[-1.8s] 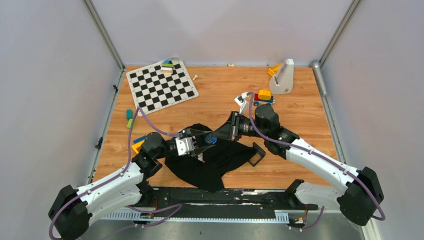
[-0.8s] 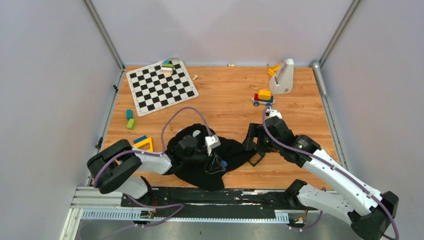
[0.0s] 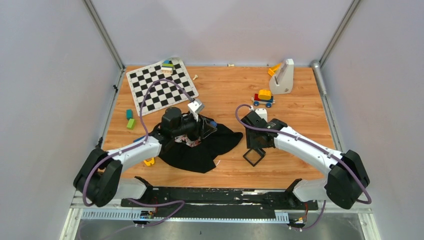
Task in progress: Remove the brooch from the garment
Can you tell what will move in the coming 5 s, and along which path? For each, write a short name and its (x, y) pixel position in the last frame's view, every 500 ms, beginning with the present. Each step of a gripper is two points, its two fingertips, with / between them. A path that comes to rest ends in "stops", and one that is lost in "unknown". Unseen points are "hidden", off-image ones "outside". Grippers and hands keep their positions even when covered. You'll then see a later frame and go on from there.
round blue brooch: (213, 124) (216, 134) (230, 148) (240, 153) (241, 155) (242, 156) stops
black square display box: (254, 156) (252, 155) (245, 156) stops
robot's left gripper: (211, 123)/(216, 128) (214, 133)/(218, 140) (229, 148)/(232, 156) (241, 151)/(243, 159) (242, 152)/(244, 160) (242, 153)/(244, 161) (242, 153)/(245, 163) (234, 145)/(241, 161) (219, 147)/(226, 150) (231, 157)/(231, 157) (236, 157)/(236, 157)
robot's right gripper: (252, 146)/(262, 145) (255, 147)/(260, 147) (249, 148)/(252, 148) (246, 150)/(249, 150) (246, 149)/(248, 149) (246, 150)/(249, 150) (247, 150)/(249, 150) (245, 152)/(253, 151) (249, 151)/(252, 151) (249, 151)/(251, 151) (245, 152)/(245, 153)

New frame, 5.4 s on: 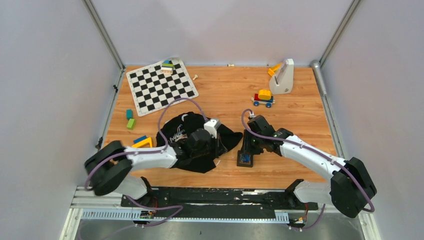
round white brooch: (185, 117) (185, 117) (185, 117) (186, 118) (193, 120) (192, 120) (191, 121) (191, 122) (190, 121) (191, 116) (192, 113)
robot's left gripper: (227, 149)/(227, 149) (190, 135)/(190, 135) (170, 130)/(174, 129) (172, 128)/(175, 127) (181, 123)/(186, 121) (190, 124)/(193, 123) (189, 124)/(191, 124) (190, 122)/(190, 122) (189, 121)/(189, 121) (187, 118)/(187, 118) (190, 112)/(190, 112)
robot's right gripper: (241, 152)/(245, 153) (226, 144)/(236, 144) (193, 133)/(209, 131) (195, 122)/(197, 122) (204, 126)/(205, 126) (202, 126)/(203, 126) (201, 129)/(202, 129) (200, 129)/(201, 129) (196, 135)/(198, 135) (197, 128)/(210, 126) (198, 115)/(202, 116)

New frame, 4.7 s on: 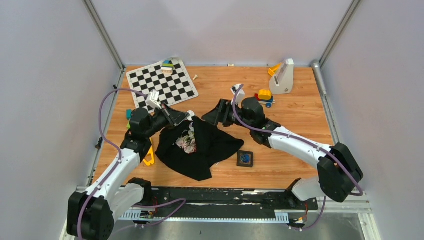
round white brooch: (191, 114) (192, 112) (193, 112) (193, 113) (193, 114) (192, 116) (192, 120) (188, 119) (184, 123) (186, 129) (193, 127)
robot's left gripper: (188, 113)/(188, 113) (190, 111)/(190, 111) (190, 111)/(190, 111) (191, 112)/(191, 112) (191, 114)/(191, 114) (191, 115)/(191, 115) (190, 120)/(190, 120) (186, 117)/(186, 117) (181, 124)/(181, 124) (185, 127)/(185, 127) (191, 123)/(191, 123)
robot's right gripper: (202, 117)/(211, 117) (195, 117)/(198, 118) (195, 115)/(196, 116) (194, 115)/(195, 117) (193, 117)/(194, 117) (193, 118)/(193, 119) (196, 122)/(199, 125) (186, 130)/(194, 127) (194, 119)/(195, 119) (198, 117)/(208, 115) (200, 125)/(205, 122)

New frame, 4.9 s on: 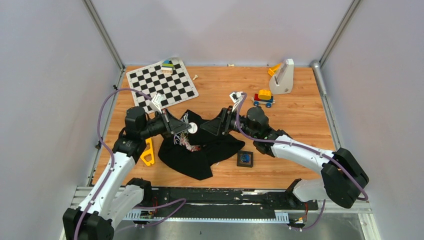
black printed garment: (199, 145) (199, 145) (199, 145) (199, 145) (199, 145) (199, 145) (199, 145) (199, 145) (199, 145) (198, 145) (190, 137)
round white brooch: (192, 128) (195, 125) (195, 125) (195, 124) (195, 124) (193, 125) (192, 125) (189, 125) (189, 131) (201, 150) (191, 137)
robot's left gripper: (190, 125)/(190, 125) (192, 123)/(192, 123) (193, 123)/(193, 123) (193, 122)/(193, 122) (193, 122)/(193, 122) (191, 123)/(191, 123) (190, 123)/(190, 123) (187, 122)/(187, 122) (187, 128)/(187, 128) (201, 148)/(201, 148) (189, 136)/(189, 136)
robot's right gripper: (201, 125)/(207, 123) (200, 126)/(204, 123) (199, 126)/(201, 124) (196, 128)/(198, 126) (195, 125)/(195, 124) (193, 125)/(194, 124) (192, 124)/(192, 124) (194, 125)/(196, 126) (207, 126)/(217, 128) (260, 120)/(277, 131) (280, 125)/(293, 143)

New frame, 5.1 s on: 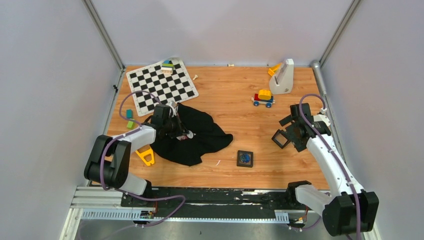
round white brooch: (189, 135) (196, 132) (199, 132) (199, 132) (199, 133) (199, 134) (199, 137) (198, 140) (198, 142) (202, 146) (211, 149)
black square display box: (282, 138) (282, 138) (281, 138) (277, 137) (260, 137) (231, 144) (218, 161) (222, 160) (225, 158) stops
robot's left gripper: (188, 132)/(188, 132) (197, 130)/(197, 130) (197, 129)/(197, 129) (198, 130)/(198, 130) (198, 130)/(198, 130) (198, 131)/(198, 131) (197, 136)/(197, 136) (197, 138)/(197, 138) (197, 140)/(197, 140) (201, 143)/(201, 143) (212, 146)/(212, 146)
robot's right gripper: (284, 126)/(296, 144) (280, 124)/(294, 140) (277, 127)/(292, 140) (276, 131)/(288, 140) (259, 127)/(272, 132) (226, 145)/(238, 140) (216, 164)/(225, 152) (218, 163)/(226, 151) (220, 160)/(233, 145) (227, 161)/(242, 148) (230, 163)/(246, 150)

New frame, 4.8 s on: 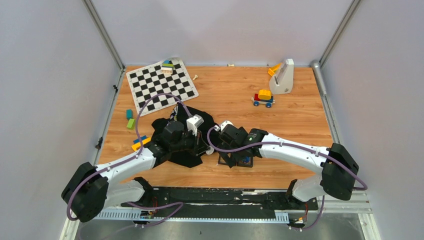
round white brooch: (209, 150) (214, 147) (219, 150) (224, 151) (225, 153) (225, 157) (226, 158) (226, 158) (227, 158) (231, 158) hidden
robot's left gripper: (209, 147)/(209, 147) (214, 145)/(214, 145) (219, 150)/(219, 150) (225, 150)/(225, 150) (226, 152)/(226, 152) (227, 154)/(228, 159) (225, 153)/(227, 159) (216, 155)/(221, 157) (217, 160)/(218, 160) (220, 160)/(220, 160) (217, 160)/(217, 160)
robot's right gripper: (230, 162)/(246, 148) (227, 158)/(244, 146) (237, 145)/(254, 139) (240, 142)/(257, 137) (239, 142)/(257, 137) (239, 143)/(256, 138) (233, 147)/(247, 145) (231, 152)/(237, 153) (231, 153)/(234, 154) (229, 155)/(230, 155) (224, 160)/(228, 160)

